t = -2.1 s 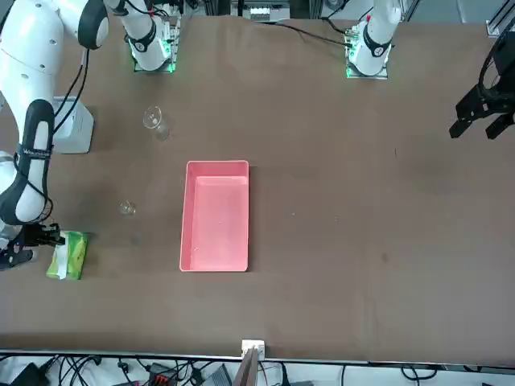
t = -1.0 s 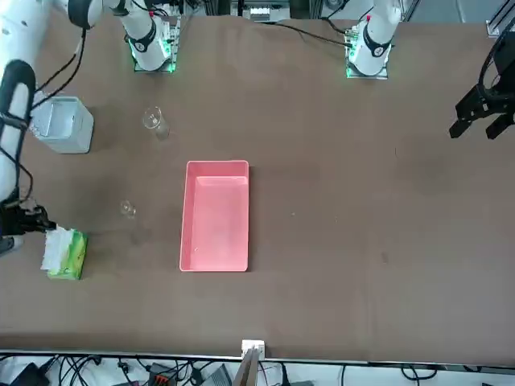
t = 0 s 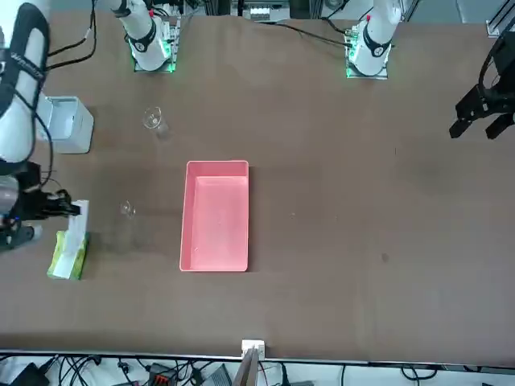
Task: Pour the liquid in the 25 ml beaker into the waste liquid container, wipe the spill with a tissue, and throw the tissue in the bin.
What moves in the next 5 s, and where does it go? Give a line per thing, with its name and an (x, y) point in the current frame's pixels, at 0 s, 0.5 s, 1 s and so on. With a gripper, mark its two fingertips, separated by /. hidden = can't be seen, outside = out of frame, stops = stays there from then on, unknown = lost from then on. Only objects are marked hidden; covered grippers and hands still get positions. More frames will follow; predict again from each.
white tissue: (76, 227) (118, 235) (153, 239) (169, 238) (171, 236) (175, 233) stops
left gripper: (80, 209)/(80, 213) (122, 217)/(121, 221) (152, 222)/(151, 226) (164, 222)/(163, 225) (167, 220)/(166, 224) (173, 219)/(172, 222) (178, 219)/(177, 222) (178, 220)/(177, 223) (178, 222)/(178, 225) (179, 223)/(179, 226) (183, 223)/(182, 226)

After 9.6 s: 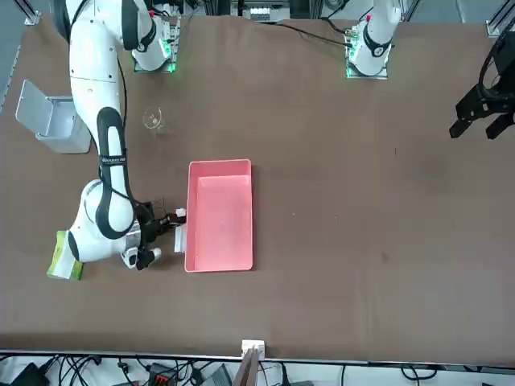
left gripper: (186, 218)/(185, 221) (186, 218)/(185, 221) (187, 219)/(186, 222) (186, 219)/(185, 223) (186, 220)/(185, 223) (186, 220)/(185, 224) (186, 221)/(185, 224) (186, 222)/(185, 225) (186, 223)/(185, 226) (183, 226)/(182, 229) (168, 228)/(167, 231)

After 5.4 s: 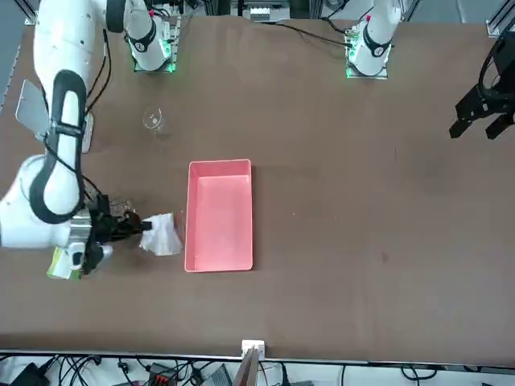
white tissue: (162, 236) (122, 212) (91, 183) (58, 156) (43, 146) (42, 129) (42, 114) (42, 103) (40, 102) (36, 102) (54, 116)
left gripper: (152, 224)/(151, 228) (121, 197)/(120, 200) (81, 165)/(80, 168) (50, 138)/(49, 142) (35, 124)/(34, 127) (32, 105)/(31, 109) (32, 90)/(31, 93) (32, 78)/(31, 81) (32, 76)/(30, 79) (31, 74)/(14, 84) (31, 75)/(15, 86)

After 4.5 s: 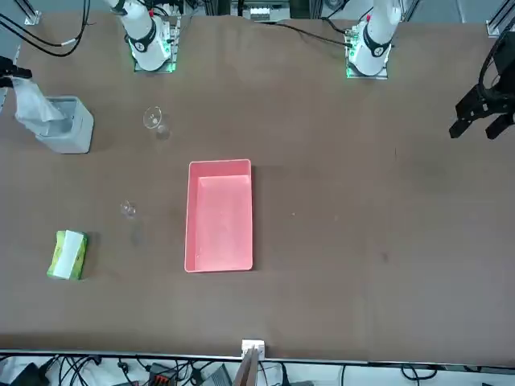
white tissue: (36, 102) (54, 116) (64, 122) stops
left gripper: (31, 74)/(14, 84) (31, 75)/(15, 86) (31, 77)/(16, 90) (31, 97)/(15, 113) (37, 129)/(18, 146) (57, 151)/(34, 167) (80, 170)/(55, 183) (73, 163)/(43, 166) (67, 147)/(35, 147) stops

